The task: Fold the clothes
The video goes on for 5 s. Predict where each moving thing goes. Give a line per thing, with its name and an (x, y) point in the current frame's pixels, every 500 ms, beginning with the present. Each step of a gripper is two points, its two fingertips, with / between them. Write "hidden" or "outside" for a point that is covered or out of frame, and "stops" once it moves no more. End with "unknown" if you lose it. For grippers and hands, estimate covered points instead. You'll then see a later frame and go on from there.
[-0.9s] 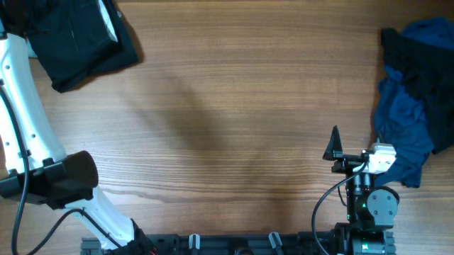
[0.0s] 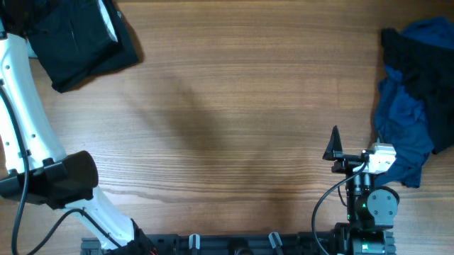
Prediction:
robot's left gripper: (9, 20)/outside (15, 33)/(52, 7) (26, 32)/(67, 7) (45, 84)/(78, 54) (59, 130)/(86, 99) (69, 139)/(99, 118) (87, 137)/(122, 125) (92, 136)/(128, 126) (87, 131)/(124, 124) (100, 130)/(136, 125) (109, 138)/(143, 131)

